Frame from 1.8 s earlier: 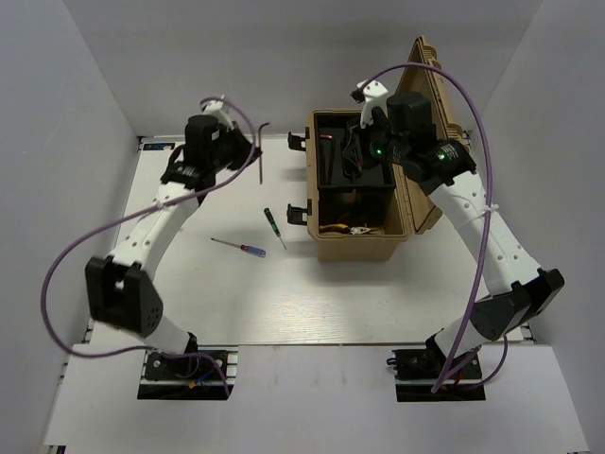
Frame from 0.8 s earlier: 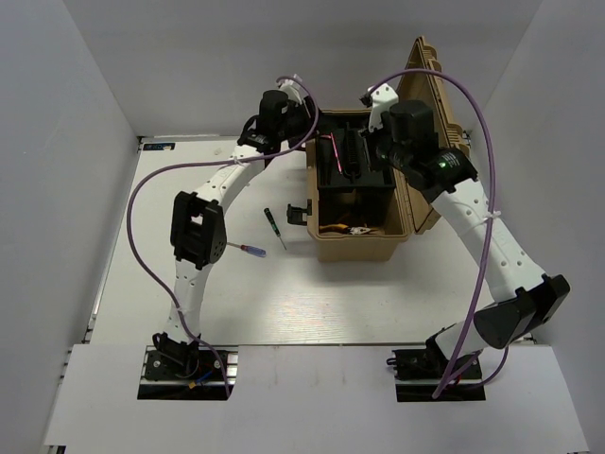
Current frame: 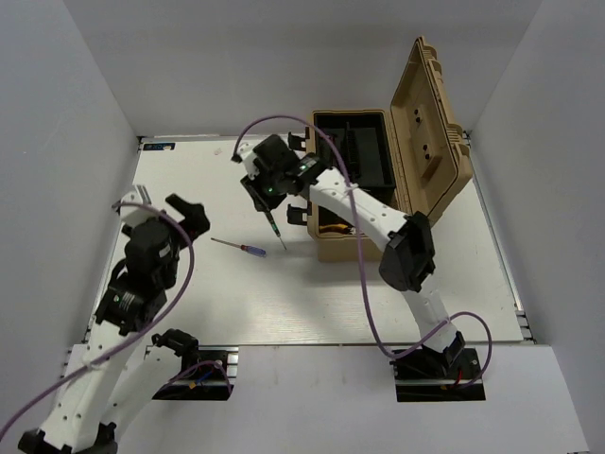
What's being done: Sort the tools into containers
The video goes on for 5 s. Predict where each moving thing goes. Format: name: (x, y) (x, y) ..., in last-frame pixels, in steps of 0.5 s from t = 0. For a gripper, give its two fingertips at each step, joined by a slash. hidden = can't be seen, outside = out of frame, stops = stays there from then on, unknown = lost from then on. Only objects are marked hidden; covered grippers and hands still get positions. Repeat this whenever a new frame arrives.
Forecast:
green and black screwdriver: (274, 227) (274, 227) (274, 227) (274, 227) (278, 227) (277, 229) (275, 233) (266, 227) (278, 185) (340, 160) (377, 162)
robot's left gripper: (172, 221)/(201, 205) (166, 251)/(195, 235) (167, 251)/(197, 237) (168, 251)/(197, 236) (168, 251)/(197, 236) (168, 251)/(197, 236) (174, 249)/(203, 235) (199, 255)/(219, 246) (211, 262)/(232, 249) (228, 264)/(249, 247) (235, 261)/(255, 242)
robot's right gripper: (258, 208)/(263, 203) (257, 218)/(266, 208) (263, 214)/(271, 206) (265, 216)/(274, 209) (260, 221)/(266, 215) (257, 223)/(263, 218) (261, 223)/(264, 220) (249, 226)/(251, 224) (243, 182)/(247, 179) (349, 121)/(354, 119) (363, 137)/(368, 135)

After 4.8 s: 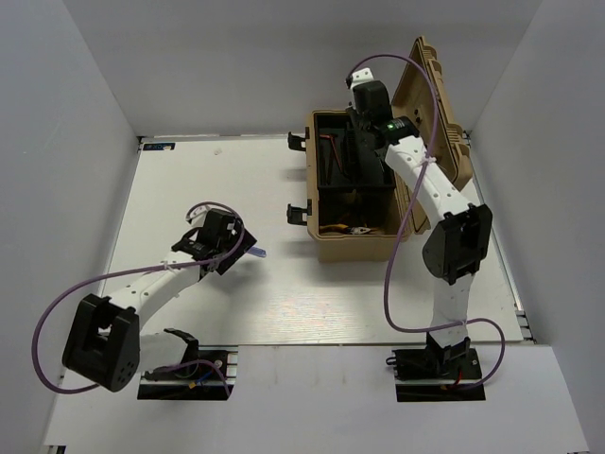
blue-handled screwdriver: (240, 247) (241, 246) (242, 245) (244, 241) (247, 232) (325, 165) (365, 147) (365, 163) (365, 163) (365, 163) hidden
tan toolbox lid: (429, 138) (429, 138) (429, 138) (429, 138) (429, 138) (429, 138) (429, 138) (429, 138) (429, 138) (429, 138) (411, 146)
robot's left gripper: (233, 260)/(253, 242) (238, 261)/(257, 242) (247, 254)/(261, 239) (251, 250)/(256, 246) (252, 242)/(255, 240) (333, 138)/(337, 138) (366, 161)/(368, 161) (369, 148)/(377, 147) (318, 165)/(336, 169) (242, 196)/(272, 197) (222, 214)/(254, 212)
robot's right gripper: (367, 129)/(371, 128) (358, 143)/(373, 138) (347, 142)/(364, 138) (347, 155)/(363, 149) (345, 172)/(345, 172) (380, 155)/(380, 155) (403, 147)/(403, 147) (399, 156)/(404, 154) (388, 145)/(388, 145) (487, 75)/(487, 75) (475, 112)/(475, 112)

